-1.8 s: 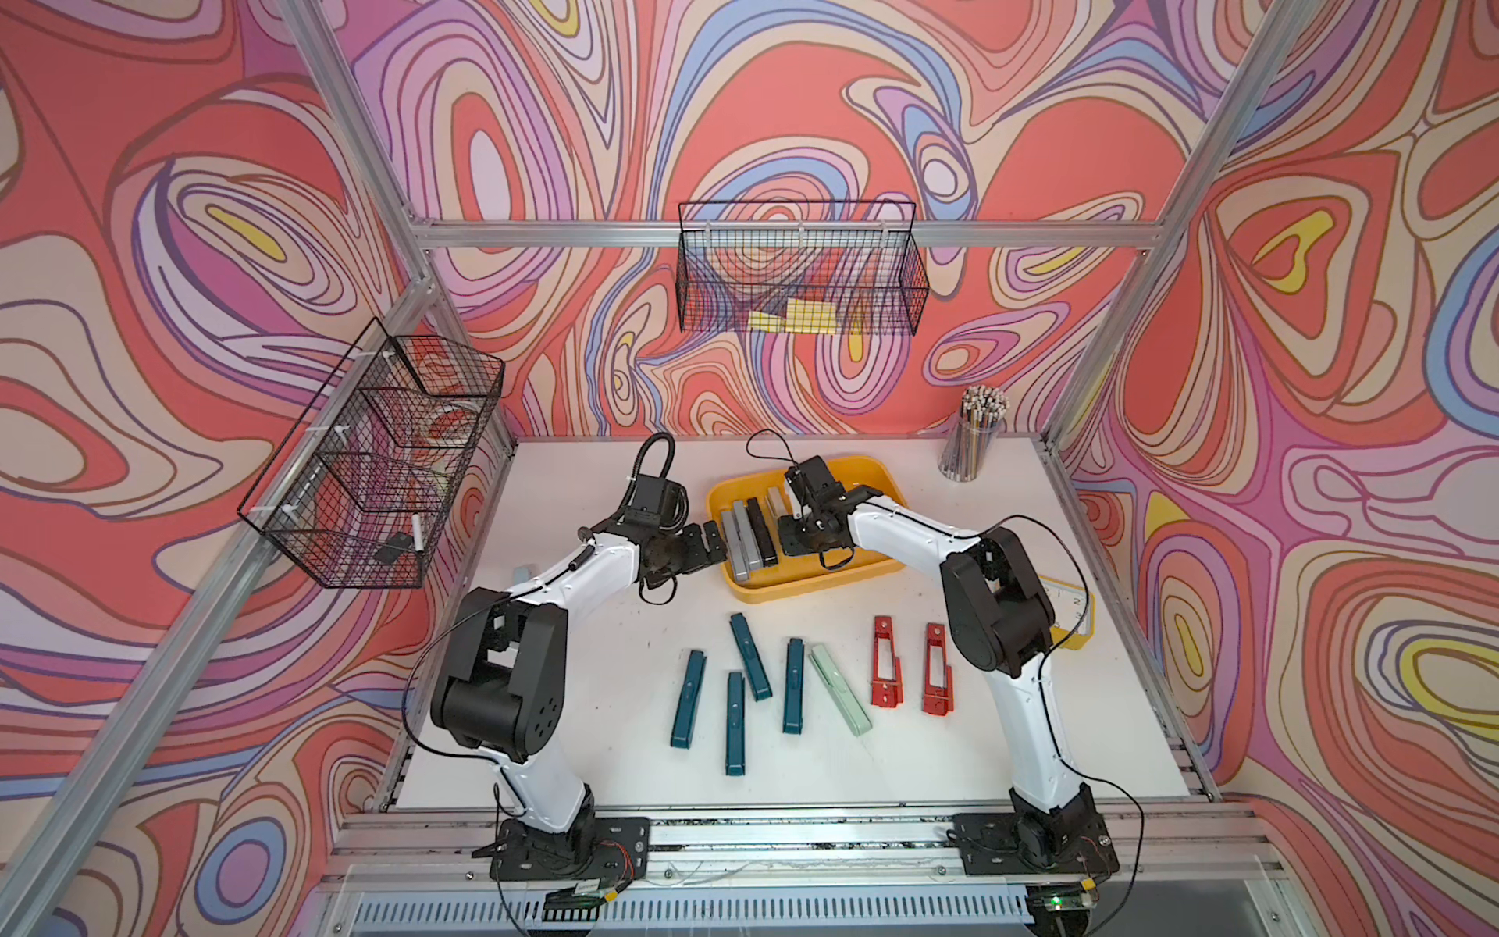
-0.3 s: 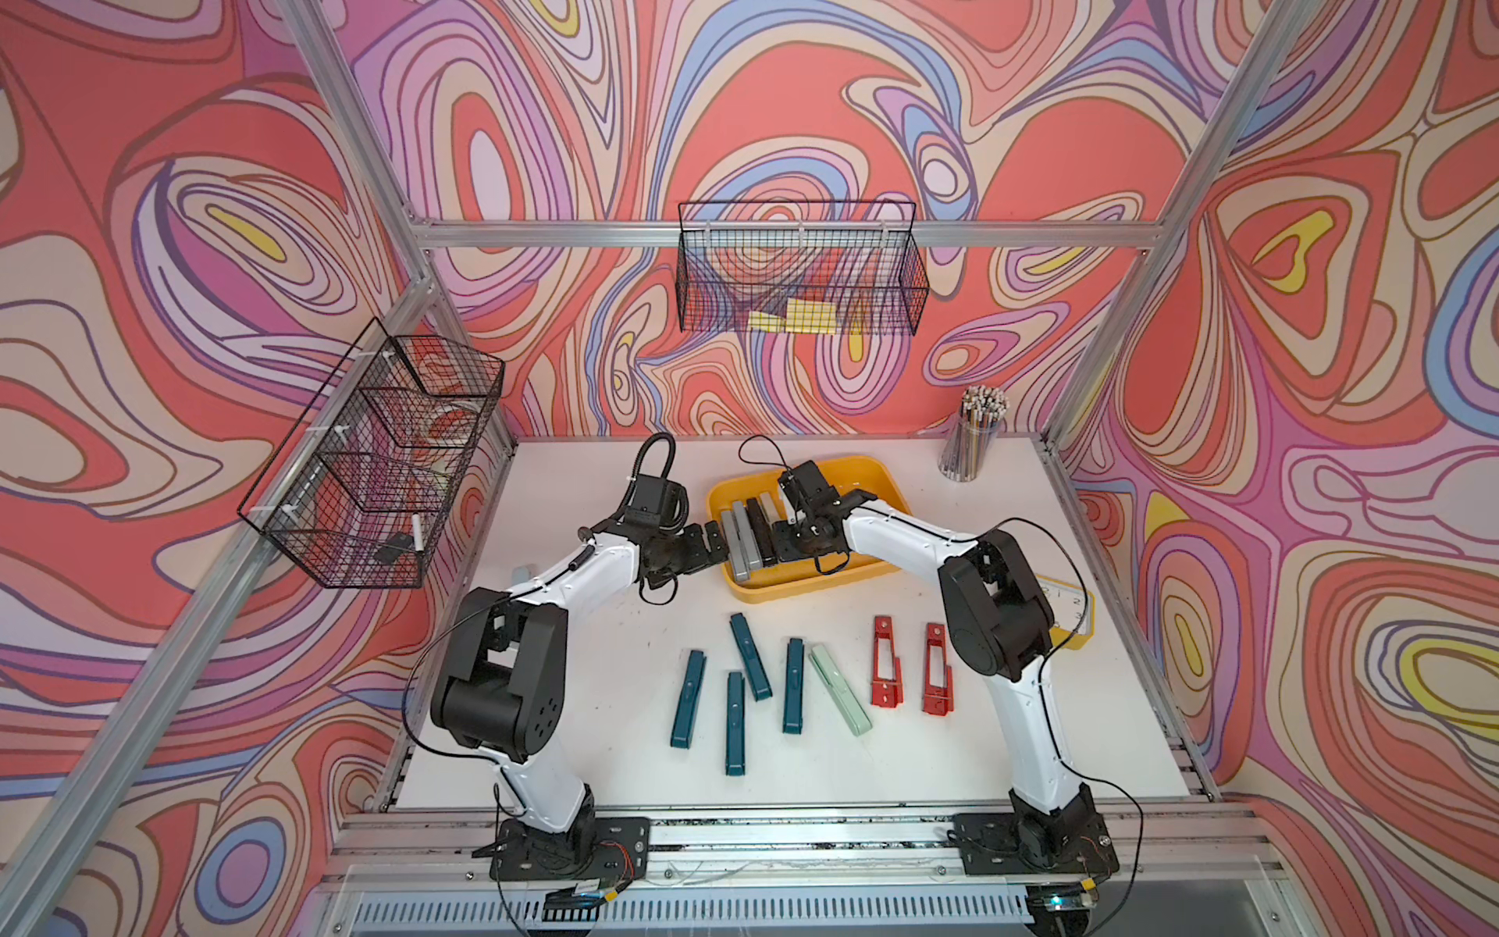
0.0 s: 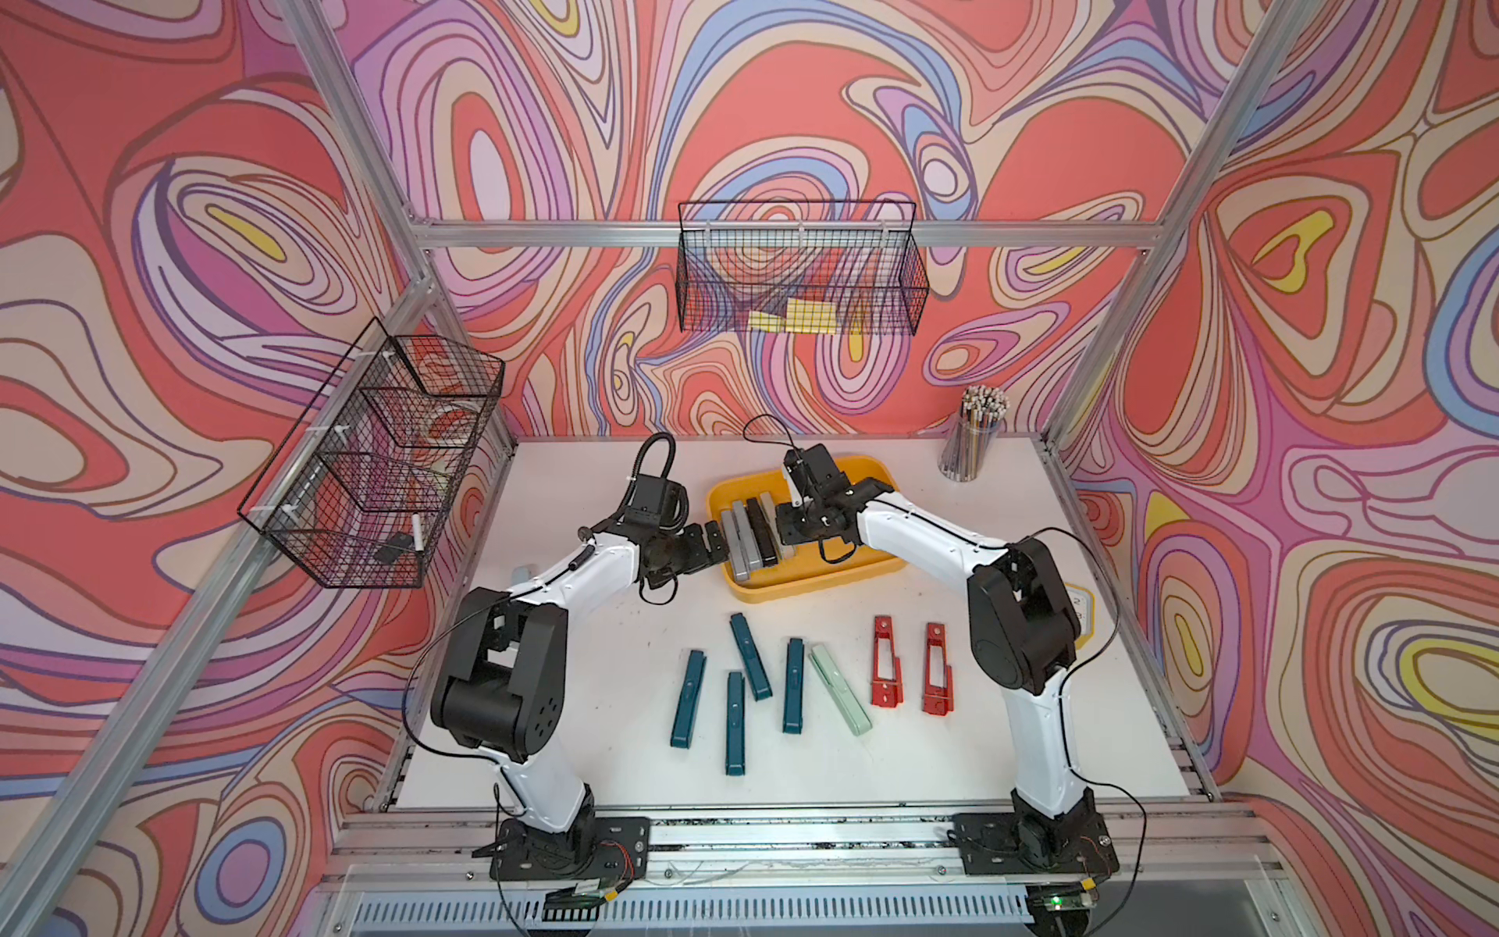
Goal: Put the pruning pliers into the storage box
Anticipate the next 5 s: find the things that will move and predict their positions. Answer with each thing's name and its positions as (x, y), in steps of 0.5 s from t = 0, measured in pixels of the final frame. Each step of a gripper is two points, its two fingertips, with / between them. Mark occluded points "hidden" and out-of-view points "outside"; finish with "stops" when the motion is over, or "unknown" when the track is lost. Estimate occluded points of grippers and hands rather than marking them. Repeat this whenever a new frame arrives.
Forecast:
robot's left gripper: (681, 564)/(727, 545) (682, 559)/(727, 540) (684, 554)/(729, 535) (684, 556)/(729, 536) (684, 556)/(729, 538) (697, 554)/(740, 537) (709, 613)/(752, 597) (719, 669)/(763, 653) (711, 695)/(757, 679) stops
robot's right gripper: (778, 528)/(797, 525) (791, 517)/(792, 517) (791, 526)/(793, 526) (786, 530)/(787, 530) (799, 532)/(811, 530) (812, 535)/(834, 531) (817, 589)/(846, 583) (810, 673)/(840, 665) (835, 697)/(868, 691) (831, 698)/(863, 693) (833, 705)/(859, 700)

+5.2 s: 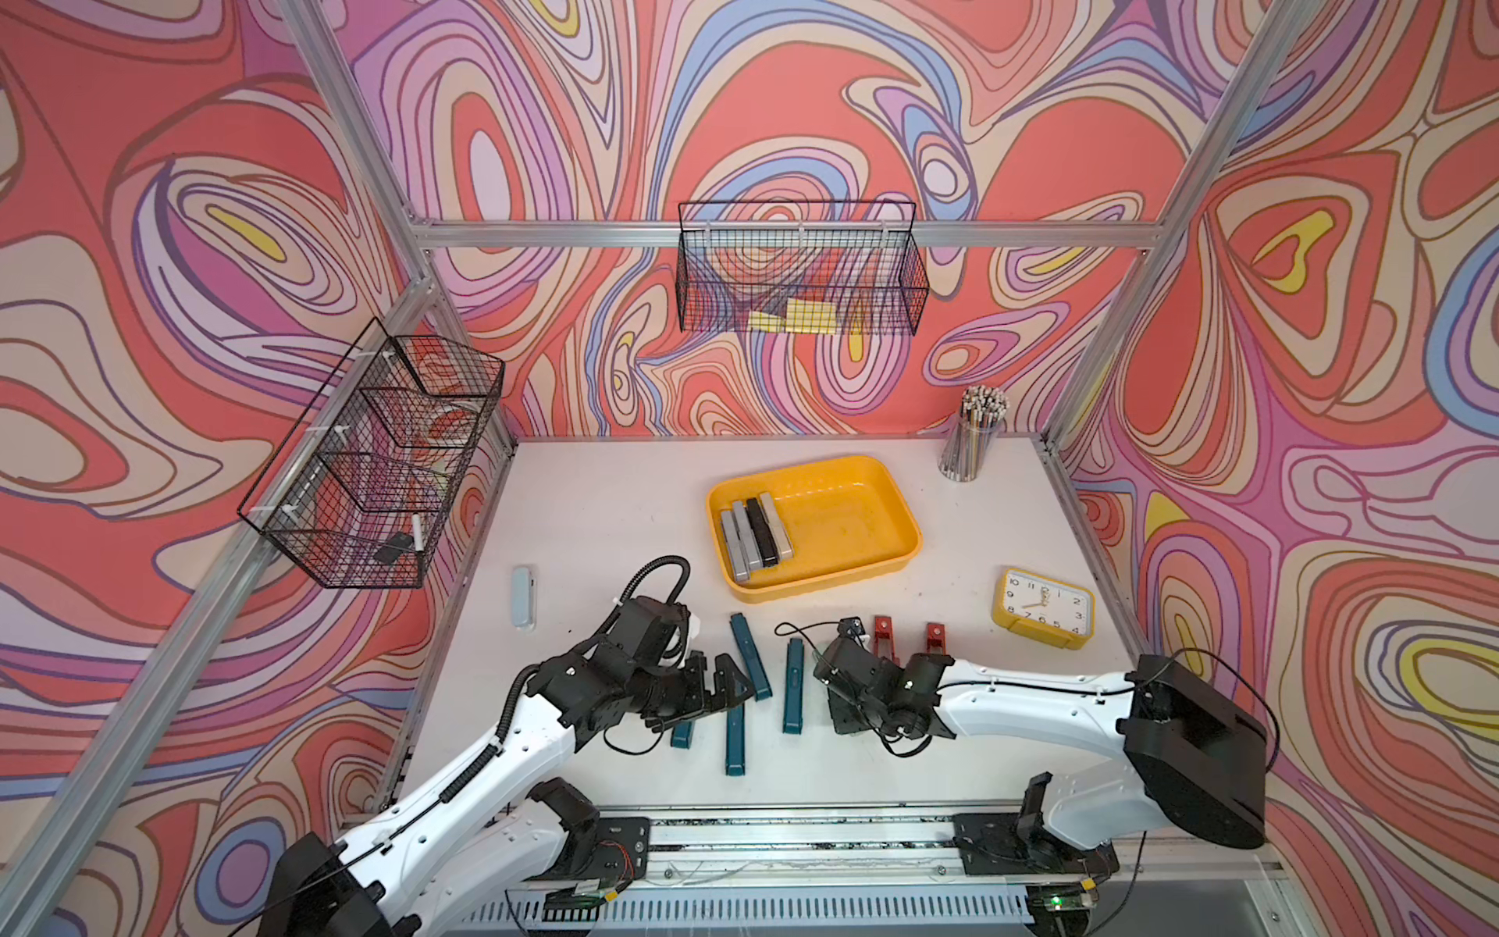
pale green bar-shaped tool: hidden hidden hidden hidden (818, 538) (811, 505) (806, 506) (802, 510) stops
robot's left gripper: (705, 705)/(752, 689) (705, 703)/(753, 687) (718, 649)/(769, 638) (719, 618)/(767, 603) (720, 565)/(764, 545) (720, 536)/(762, 514) (709, 532)/(750, 509) (706, 531)/(748, 508) (707, 541)/(748, 518) stops
robot's right gripper: (836, 705)/(856, 702) (839, 704)/(855, 701) (829, 676)/(845, 672) (822, 626)/(838, 623) (810, 549)/(825, 546) (810, 525)/(824, 523) (803, 523)/(817, 521) (798, 524)/(811, 522) stops

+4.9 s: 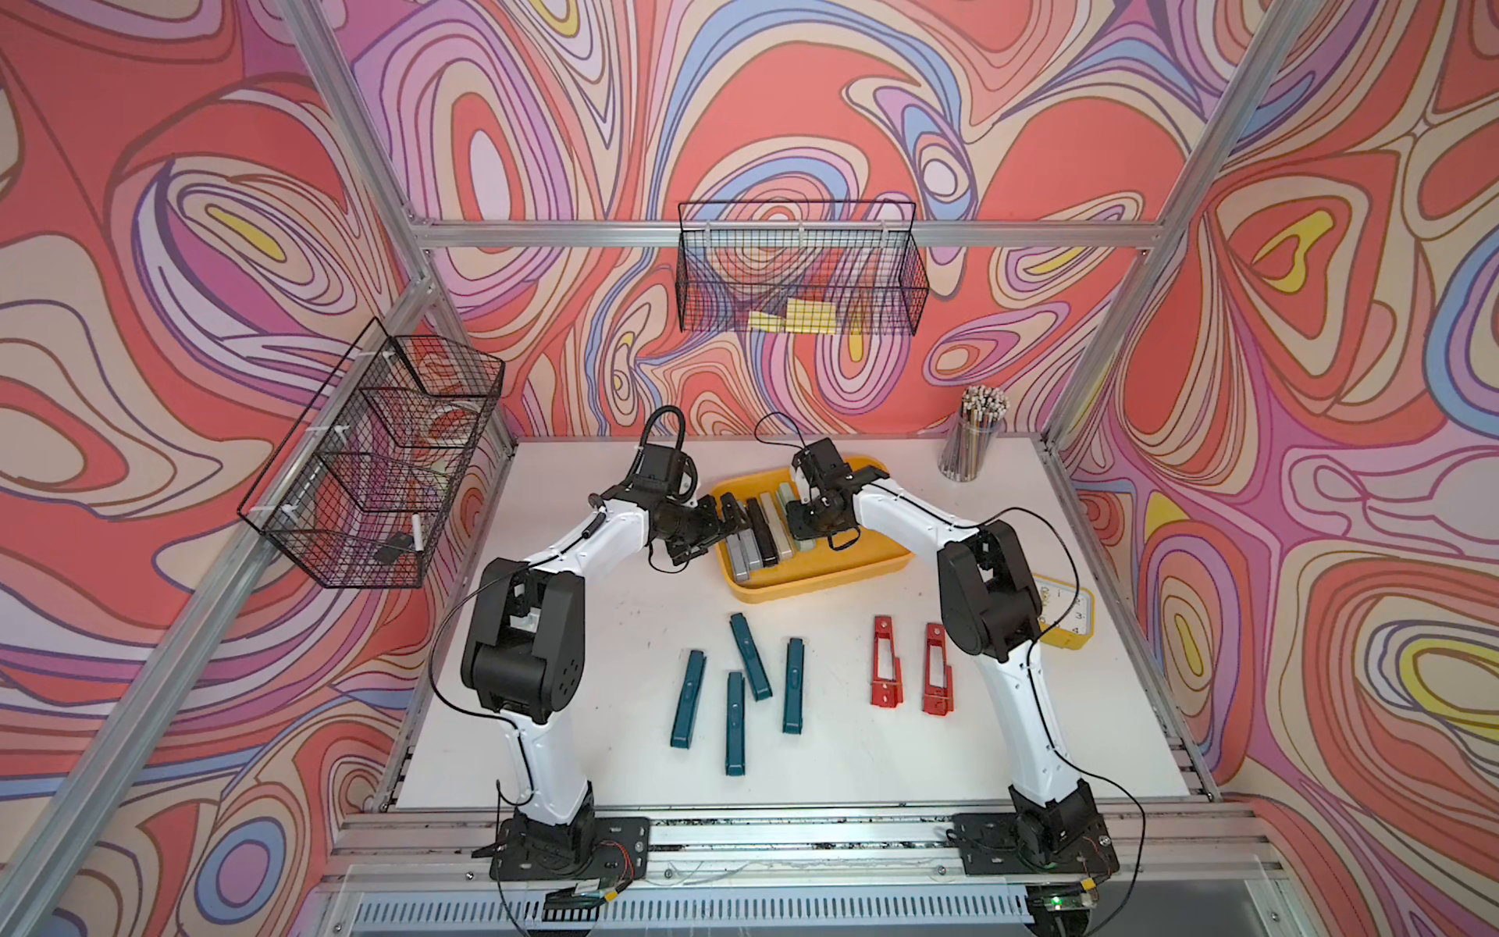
robot's right gripper: (793, 529)/(805, 527) (793, 531)/(805, 529) (793, 535)/(809, 533) (794, 542)/(816, 539) (796, 520)/(818, 517) (812, 502)/(812, 502) (814, 513)/(815, 513) (805, 516)/(805, 515) (805, 526)/(805, 526) (799, 528)/(800, 528) (812, 533)/(812, 533)

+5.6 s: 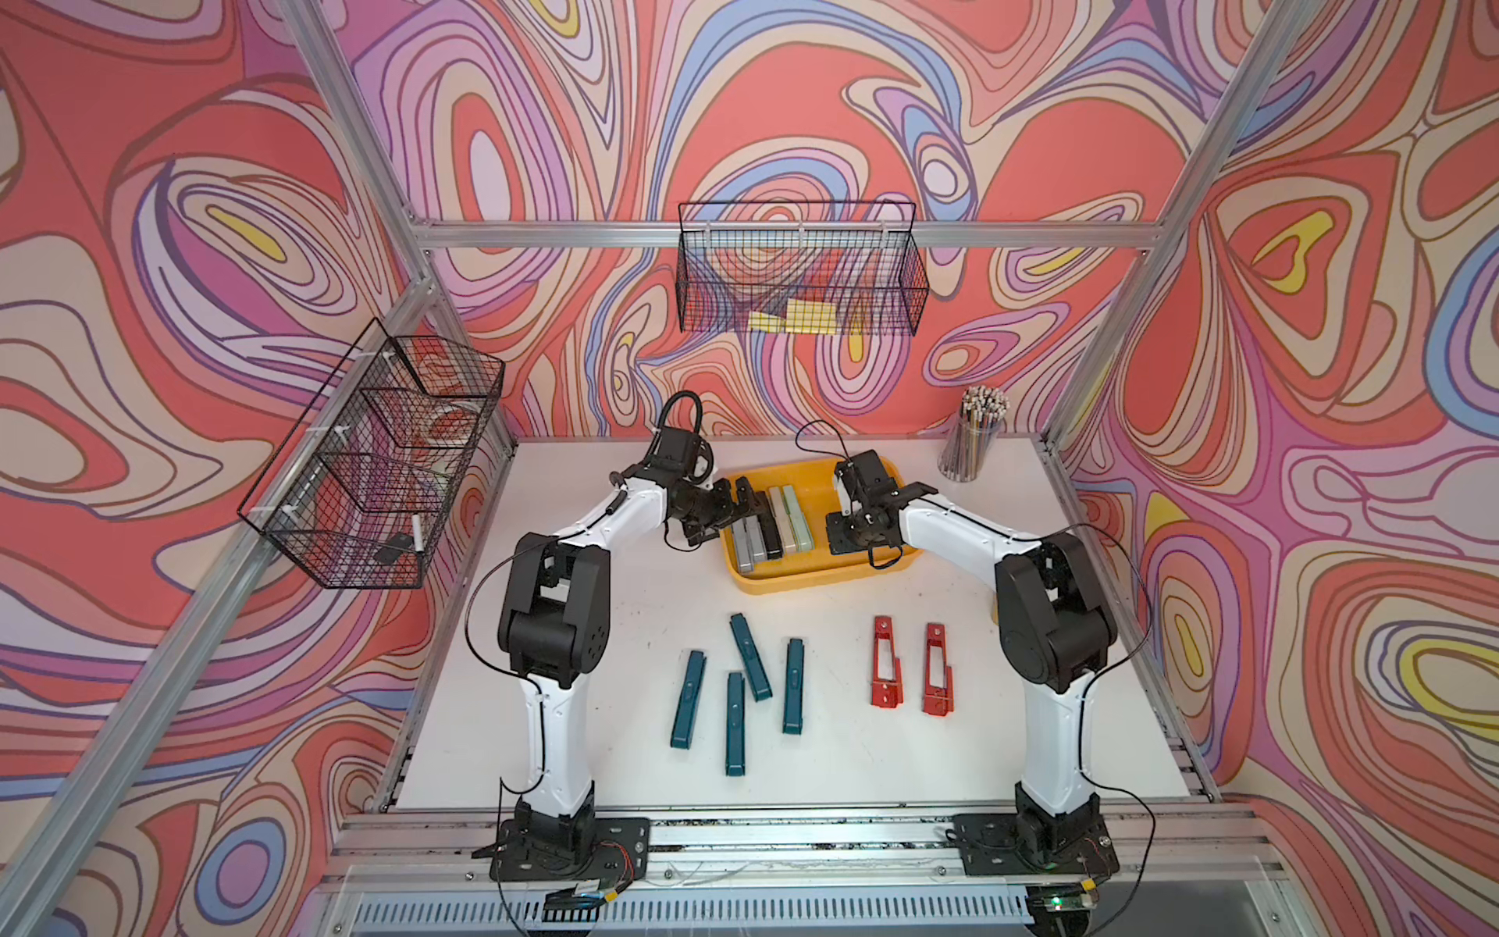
robot's left gripper: (726, 525)/(765, 504) (726, 526)/(765, 505) (725, 534)/(764, 512) (704, 540)/(748, 521) (684, 578)/(732, 561) (679, 619)/(726, 605) (676, 632)/(724, 620) stops
robot's right gripper: (839, 538)/(839, 538) (846, 560)/(846, 560) (852, 570)/(853, 570) (849, 548)/(850, 548) (798, 621)/(830, 618) (787, 655)/(824, 655) (783, 662)/(821, 663) (779, 678)/(816, 680) (782, 694)/(809, 695) stops

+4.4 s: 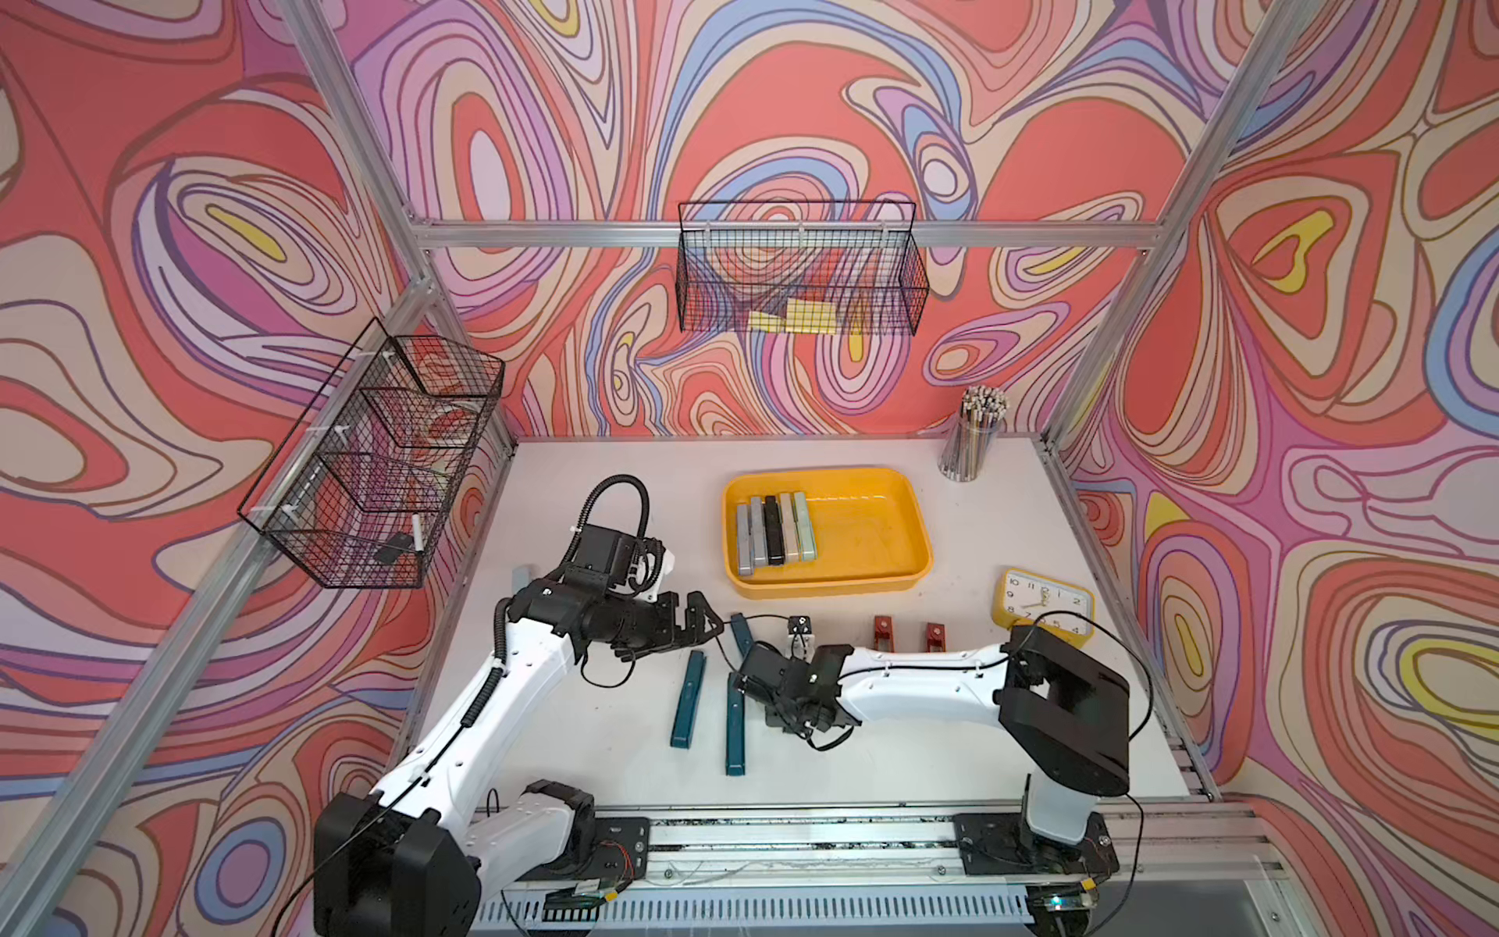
teal bar-shaped tool: (794, 684) (794, 684) (801, 664) (819, 615) (836, 566) (844, 533) (843, 520) (839, 527) stops
robot's left gripper: (673, 638)/(721, 626) (673, 637)/(721, 626) (674, 637)/(722, 625) (684, 611)/(731, 596) (691, 574)/(737, 555) (699, 543)/(743, 522) (705, 540)/(748, 519) (708, 537)/(750, 515) (709, 544)/(750, 522) stops
robot's right gripper: (781, 701)/(806, 701) (785, 701)/(801, 701) (795, 701)/(811, 701) (819, 664)/(836, 664) (834, 573)/(850, 574) (841, 549)/(856, 549) (837, 534)/(851, 534) (832, 540)/(846, 540) stops

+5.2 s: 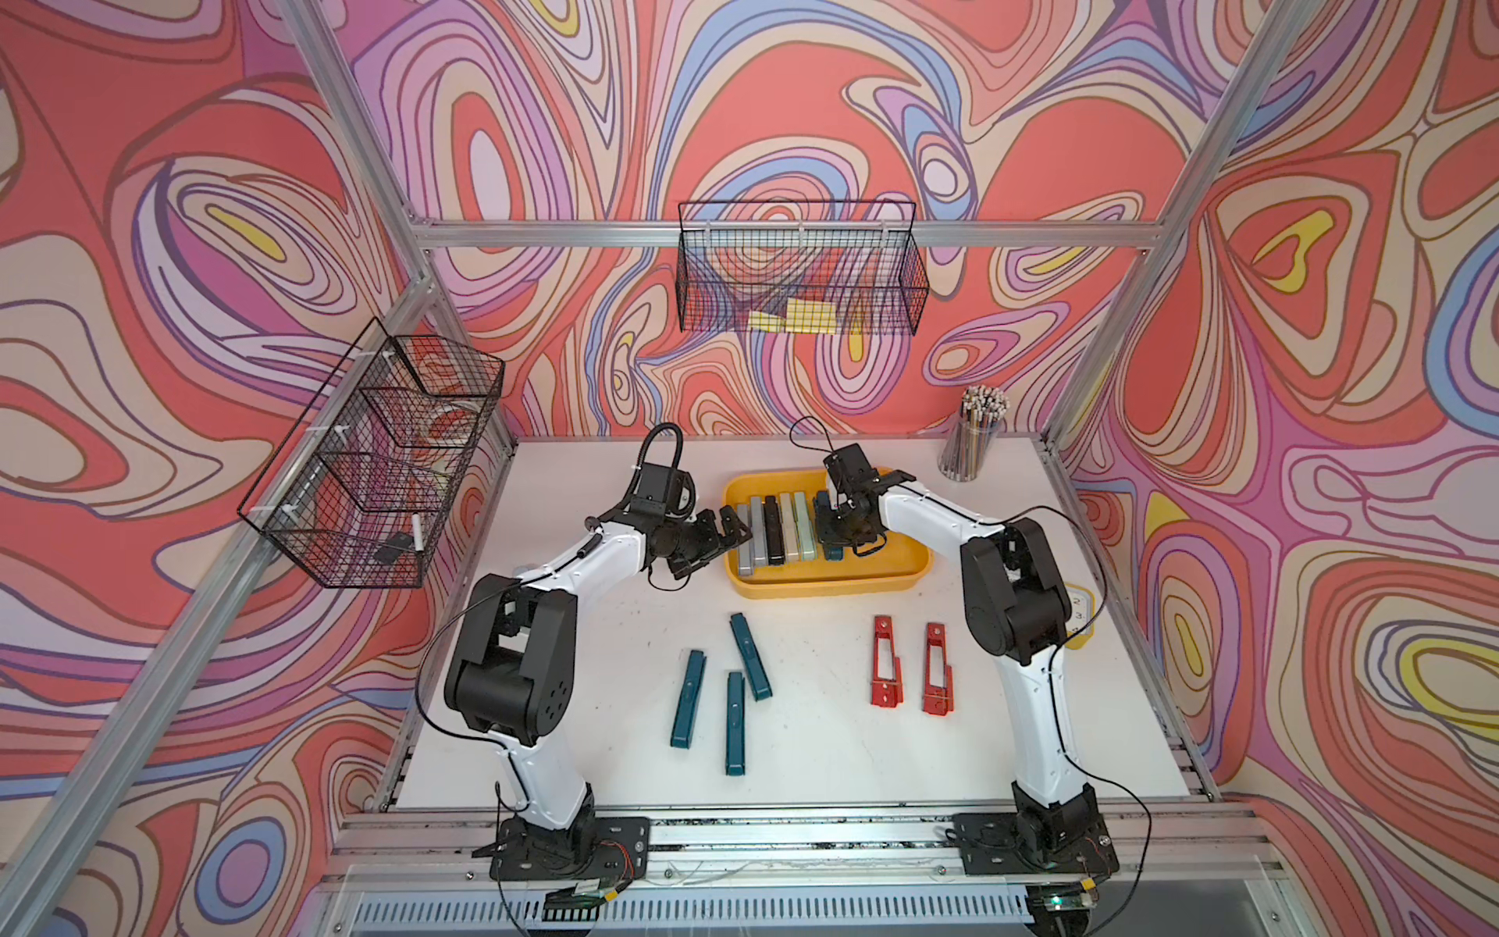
robot's right gripper: (822, 537)/(835, 538) (821, 537)/(834, 537) (820, 537)/(836, 537) (817, 537)/(837, 537) (817, 525)/(839, 526) (846, 495)/(849, 495) (856, 517)/(857, 517) (844, 524)/(844, 524) (837, 525)/(838, 526) stops

